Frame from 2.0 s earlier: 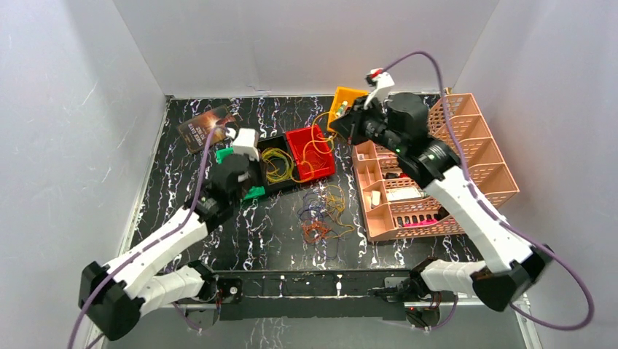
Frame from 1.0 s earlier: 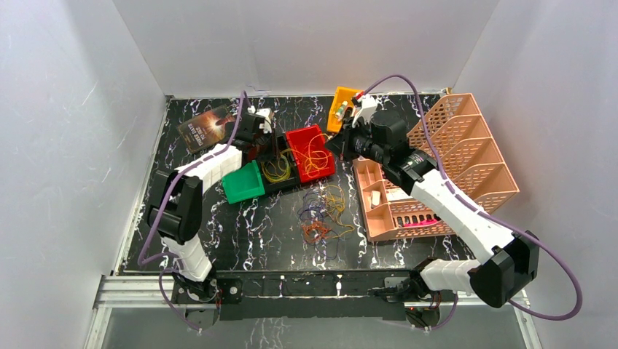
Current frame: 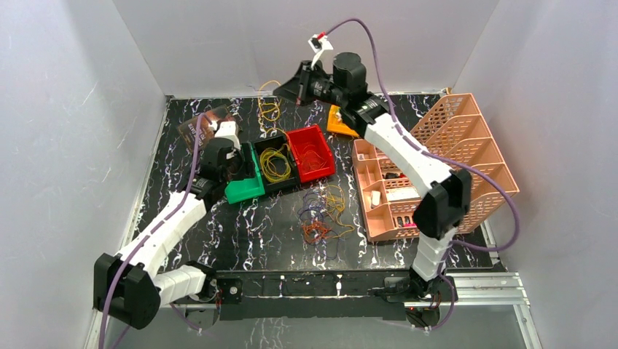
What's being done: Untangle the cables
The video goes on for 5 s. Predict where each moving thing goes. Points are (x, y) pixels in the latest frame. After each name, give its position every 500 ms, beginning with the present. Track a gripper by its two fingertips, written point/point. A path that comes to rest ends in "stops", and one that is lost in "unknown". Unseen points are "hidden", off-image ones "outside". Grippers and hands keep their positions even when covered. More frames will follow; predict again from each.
yellow cable: (270, 112) (277, 114) (283, 117) (276, 146) (275, 162) stops
robot's left gripper: (237, 164)/(252, 163) (224, 160)/(241, 158) (224, 161)/(242, 159) (224, 161)/(242, 159) (223, 161)/(243, 159) (220, 163)/(246, 160) (219, 163)/(247, 160) (221, 166)/(249, 163) (256, 176)/(283, 180) (261, 191)/(287, 195) (260, 189)/(287, 192)
robot's right gripper: (275, 92)/(275, 92) (266, 115)/(266, 115) (289, 110)/(289, 110) (278, 123)/(278, 123) (276, 147)/(276, 147) (278, 160)/(282, 158) (277, 146)/(288, 141) (306, 160)/(318, 155) (338, 193)/(351, 187) (337, 213)/(347, 208) (333, 212)/(339, 209)

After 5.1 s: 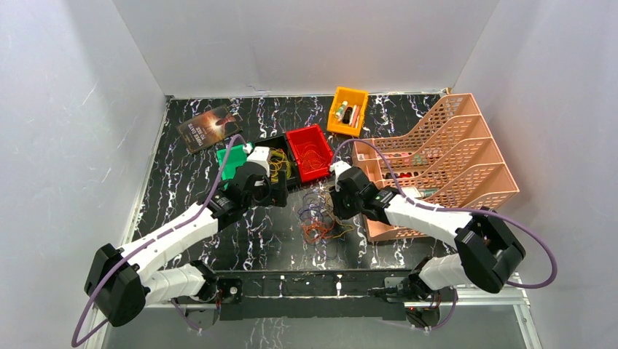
yellow cable: (335, 211) (335, 210) (335, 210) (335, 210) (335, 210) (333, 208) (331, 206) (331, 206) (331, 206) (333, 198) (336, 188)
dark purple cable: (314, 205) (314, 205) (314, 205) (314, 205) (314, 205) (314, 205) (313, 204) (313, 204) (313, 204) (320, 206) (331, 210)
dark blue cable: (311, 214) (311, 214) (311, 214) (311, 214) (311, 214) (311, 214) (311, 214) (311, 214) (311, 214) (319, 219) (329, 227)
robot's left gripper: (260, 189)/(286, 192) (255, 182)/(282, 187) (256, 175)/(283, 181) (257, 176)/(284, 182) (259, 178)/(286, 184) (258, 176)/(285, 182) (259, 173)/(286, 179) (260, 173)/(287, 180) (260, 174)/(287, 181) (261, 174)/(288, 181) (289, 179)/(307, 196)
robot's right gripper: (334, 212)/(338, 210) (345, 203)/(345, 203) (346, 198)/(348, 197) (342, 201)/(350, 198) (336, 199)/(343, 197) (337, 191)/(337, 191) (344, 192)/(347, 190) (337, 210)/(347, 205) (336, 204)/(340, 201) (345, 191)/(345, 191) (343, 193)/(343, 193)

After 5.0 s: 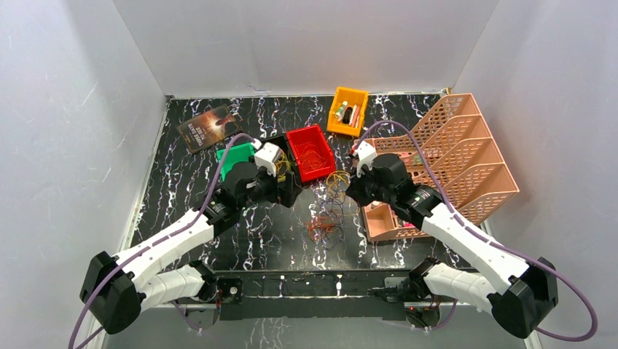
yellow cable: (336, 187) (330, 195) (326, 199) (324, 199) (319, 198) (314, 187) (314, 167) (307, 140) (296, 117) (296, 123) (285, 127)
dark purple cable: (331, 209) (327, 218) (325, 220) (325, 220) (324, 220) (323, 217) (323, 220) (325, 224) (327, 219) stops
robot's left gripper: (278, 176)/(301, 188) (300, 177)/(313, 197) (315, 182)/(321, 194) (323, 190)/(324, 193) (317, 188)/(317, 188) (311, 180)/(311, 180) (313, 168)/(313, 168) (305, 118)/(305, 118) (301, 77)/(301, 77) (295, 53)/(295, 53) (287, 64)/(287, 64)
robot's right gripper: (347, 191)/(347, 191) (339, 200)/(339, 200) (335, 205)/(335, 205) (334, 207)/(334, 207) (335, 205)/(342, 196) (327, 192)/(338, 177) (313, 182)/(323, 171) (320, 205)/(327, 200) (335, 215)/(342, 212) (338, 210)/(351, 203) (338, 193)/(353, 184)

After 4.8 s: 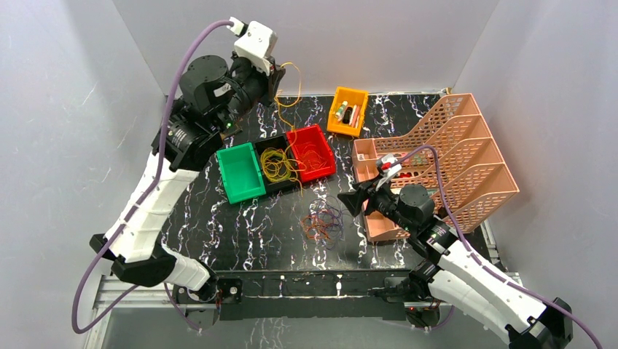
yellow cable: (289, 125) (277, 129) (273, 144) (275, 153) (276, 161) stops
robot's left gripper: (283, 67)/(283, 67) (268, 68)/(268, 68) (270, 99)/(270, 99) (267, 132)/(267, 132) (271, 149)/(271, 149) (276, 155)/(277, 155) (265, 137)/(282, 142) (260, 144)/(282, 150) (255, 166)/(279, 172) (256, 173)/(280, 180) (256, 172)/(280, 180)
robot's right gripper: (338, 194)/(353, 184) (338, 196)/(353, 186) (337, 196)/(352, 187) (336, 198)/(351, 188) (336, 198)/(351, 188) (337, 198)/(352, 188) (337, 199)/(352, 189) (339, 199)/(355, 192) (330, 205)/(346, 198) (326, 211)/(339, 201) (332, 205)/(333, 204)

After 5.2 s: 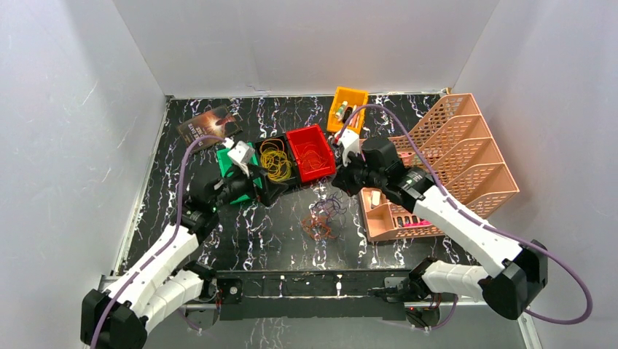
dark purple cable: (328, 206) (328, 198) (329, 199) (331, 199) (332, 192) (334, 179) (338, 164) (341, 151) (342, 151) (344, 150) (348, 150)
orange cable: (317, 227) (317, 227) (317, 227) (317, 227) (314, 230) (316, 232) (322, 233) (326, 234) (326, 235) (327, 231) (331, 223)
dark blue cable: (326, 218) (326, 208) (327, 210) (327, 214) (325, 226) (327, 232) (330, 234) (333, 236) (332, 237) (333, 233) (334, 222)
robot's left gripper: (268, 169)/(287, 184) (299, 166)/(313, 190) (316, 167)/(329, 189) (326, 185)/(328, 189) (321, 199)/(324, 202) (314, 214)/(317, 217) (306, 216)/(311, 222) (304, 194)/(315, 211) (330, 198)/(339, 217) (349, 205)/(350, 207) (346, 180)/(346, 180)
robot's right gripper: (333, 182)/(333, 182) (330, 172)/(330, 172) (327, 175)/(327, 175) (327, 166)/(327, 166) (331, 151)/(331, 151) (354, 110)/(354, 110) (356, 93)/(356, 93) (356, 89)/(356, 89) (356, 87)/(356, 87) (361, 87)/(361, 87) (370, 111)/(370, 111)

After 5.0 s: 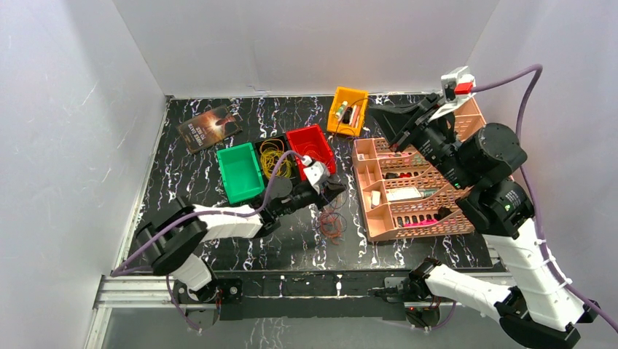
dark purple cable: (348, 149) (341, 168) (323, 190) (318, 187) (305, 185) (271, 180) (252, 161) (247, 165) (243, 168) stops
orange cable: (330, 225) (326, 213) (308, 225) (303, 228) stops
dark blue cable: (334, 225) (324, 207) (304, 221) (296, 233) (294, 236) stops
robot's left gripper: (346, 186)/(346, 186) (329, 178)/(329, 178) (319, 162)/(319, 162) (316, 173)/(316, 173) (279, 157)/(279, 157) (242, 155)/(242, 155) (235, 153)/(235, 153) (222, 153)/(235, 149) (188, 163)/(214, 151) (179, 179)/(207, 167) (184, 187)/(211, 174)
robot's right gripper: (370, 106)/(370, 106) (373, 124)/(373, 124) (345, 158)/(345, 158) (353, 157)/(353, 157) (321, 151)/(321, 151) (288, 143)/(288, 143) (271, 141)/(271, 141) (260, 132)/(260, 132) (236, 129)/(236, 129) (237, 141)/(237, 141) (247, 149)/(247, 149)

